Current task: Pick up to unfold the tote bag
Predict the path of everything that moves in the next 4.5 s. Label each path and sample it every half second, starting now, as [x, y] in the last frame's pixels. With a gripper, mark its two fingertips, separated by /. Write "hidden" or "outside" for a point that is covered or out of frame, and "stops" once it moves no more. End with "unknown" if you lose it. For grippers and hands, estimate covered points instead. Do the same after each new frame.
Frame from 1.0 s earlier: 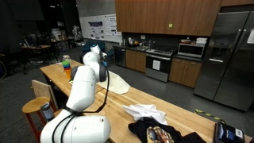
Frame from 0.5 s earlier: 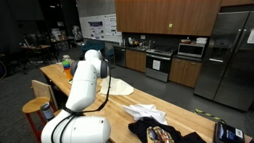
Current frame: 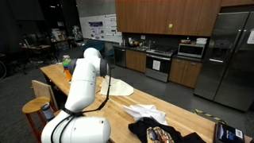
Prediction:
cream tote bag: [115, 87] [117, 90] [117, 94] [117, 98] [117, 101] [124, 96] [121, 90] [112, 89] [110, 89] [110, 89]
gripper: [105, 77]/[104, 77] [104, 81]/[104, 81] [99, 94]/[99, 94] [97, 99]/[97, 99] [104, 107]/[103, 107] [115, 97]/[114, 97] [111, 84]/[111, 84] [101, 80]/[101, 80] [96, 82]/[96, 82] [96, 82]/[96, 82]

